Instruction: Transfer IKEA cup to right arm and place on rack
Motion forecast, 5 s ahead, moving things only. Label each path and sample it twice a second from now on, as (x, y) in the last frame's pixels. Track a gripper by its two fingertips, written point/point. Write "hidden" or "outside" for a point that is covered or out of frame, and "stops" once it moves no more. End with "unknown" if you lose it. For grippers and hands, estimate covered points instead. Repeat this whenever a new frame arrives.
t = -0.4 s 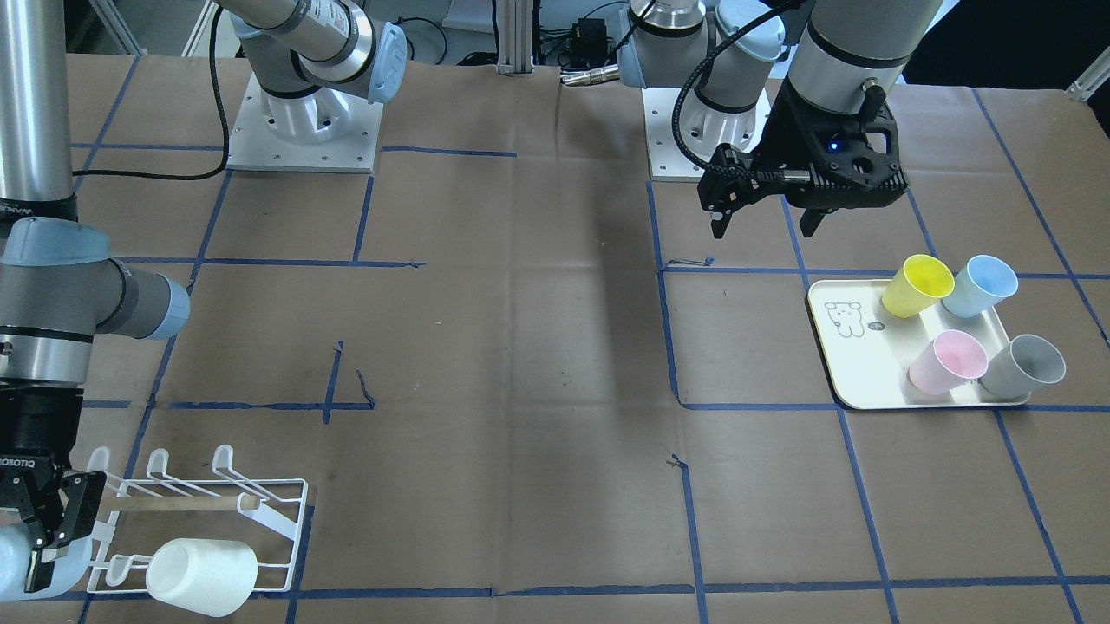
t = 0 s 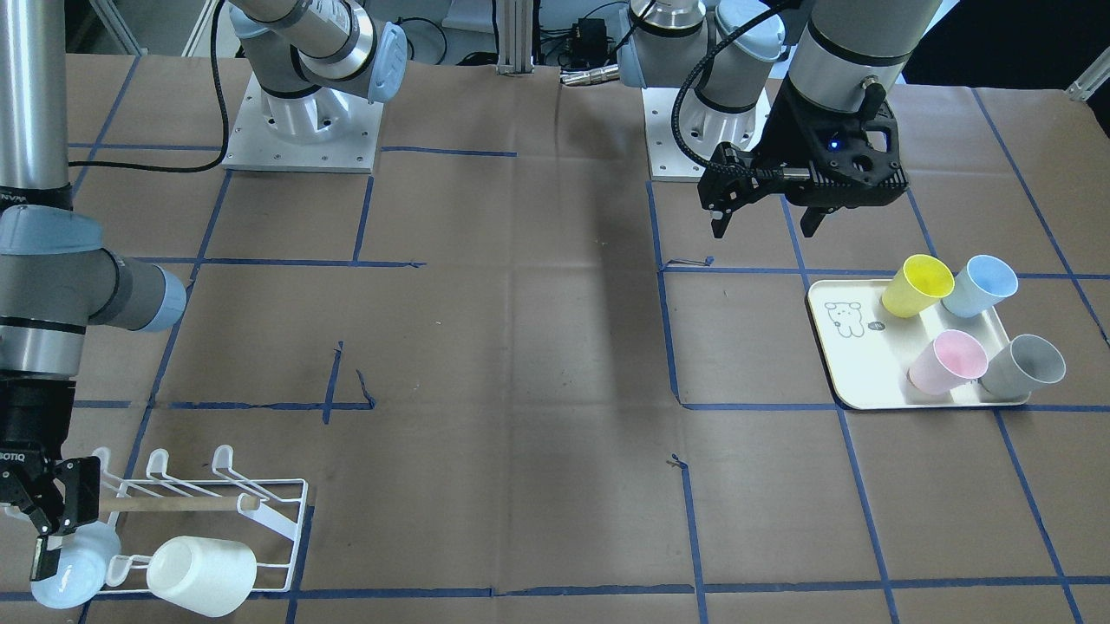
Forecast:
robot's right gripper: (39, 576)/outside (35, 541)/outside (125, 441)/(34, 441) (221, 354)/(135, 359) (272, 286)/(189, 285) (331, 213)/(248, 208) (337, 202)/(255, 197) stops

